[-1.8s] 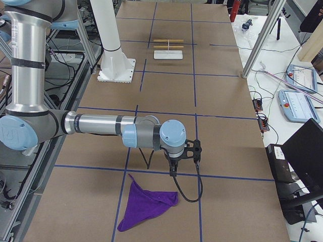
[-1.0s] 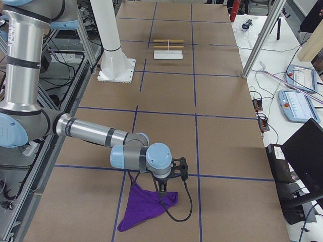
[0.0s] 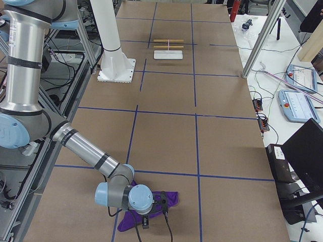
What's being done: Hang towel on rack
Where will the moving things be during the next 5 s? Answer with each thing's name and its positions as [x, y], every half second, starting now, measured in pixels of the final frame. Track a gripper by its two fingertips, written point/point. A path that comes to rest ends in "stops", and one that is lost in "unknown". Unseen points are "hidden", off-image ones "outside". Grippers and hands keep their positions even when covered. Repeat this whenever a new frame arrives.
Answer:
purple towel: [144, 205] [144, 205] [144, 205] [145, 206] [147, 207] [161, 199] [176, 190] [194, 140] [210, 91] [198, 75] [185, 59]
robot's left gripper: outside outside outside outside outside outside outside outside outside [197, 4]/[196, 6] [198, 10]/[198, 9]
robot's right gripper: [145, 202]/[147, 222] [147, 204]/[149, 223] [146, 203]/[148, 223] [145, 204]/[147, 222] [147, 211]/[147, 213] [157, 203]/[157, 204] [181, 181]/[181, 182] [211, 126]/[212, 126] [212, 80]/[213, 81] [198, 58]/[198, 59] [181, 44]/[181, 45]

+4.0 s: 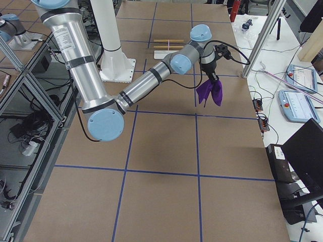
purple towel: [210, 91] [198, 75] [186, 59] [177, 46] [179, 40] [180, 35] stops
robot's left gripper: outside [197, 4]/[196, 6] [198, 10]/[198, 9] [197, 18]/[200, 12] [188, 29]/[191, 22] [183, 31]/[187, 23] [179, 33]/[183, 26] [179, 33]/[183, 28] [181, 31]/[181, 30] stops
robot's right gripper: [213, 81]/[213, 82] [199, 59]/[199, 60] [181, 44]/[182, 45] [176, 32]/[177, 33] [176, 25]/[176, 26] [180, 24]/[180, 25] [182, 24]/[183, 25] [182, 25]/[183, 26] [182, 25]/[183, 26] [182, 25]/[182, 26] [179, 21]/[183, 34]

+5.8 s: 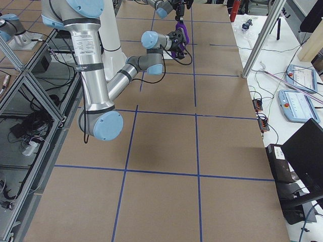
purple towel: [180, 39] [181, 43] [182, 47] [179, 48] [177, 46] [175, 42] [174, 38] [174, 42] [174, 46] stops
robot's left gripper: [182, 26]/[182, 26] [188, 24]/[188, 24] [186, 33]/[186, 33] [180, 37]/[180, 37] [175, 39]/[175, 39] [174, 31]/[174, 31] [175, 26]/[175, 26] [175, 29]/[175, 30] [173, 26]/[173, 29] [179, 18]/[179, 24] [183, 10]/[182, 17]
robot's right gripper: [182, 40]/[186, 53] [195, 51]/[198, 65] [200, 67]/[202, 81] [194, 87]/[196, 99] [186, 99]/[188, 112] [182, 106]/[184, 119] [182, 106]/[184, 119] [182, 106]/[184, 119] [182, 107]/[184, 120] [183, 108]/[185, 121] [181, 112]/[182, 126]

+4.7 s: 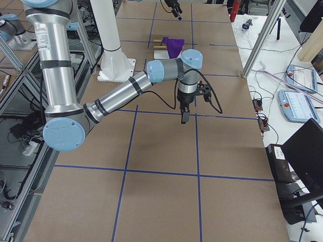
robot's left gripper: [182, 15]/[181, 21] [185, 7]/[183, 14] outside/[190, 3] outside outside/[183, 3] outside/[183, 3] outside/[183, 1] stops
robot's right gripper: [182, 109]/[184, 123] [181, 114]/[182, 128] [181, 133]/[182, 150] [179, 147]/[180, 166] [179, 149]/[179, 168] [179, 149]/[179, 168] [178, 151]/[177, 170] [175, 156]/[175, 176] [177, 160]/[176, 179] stops

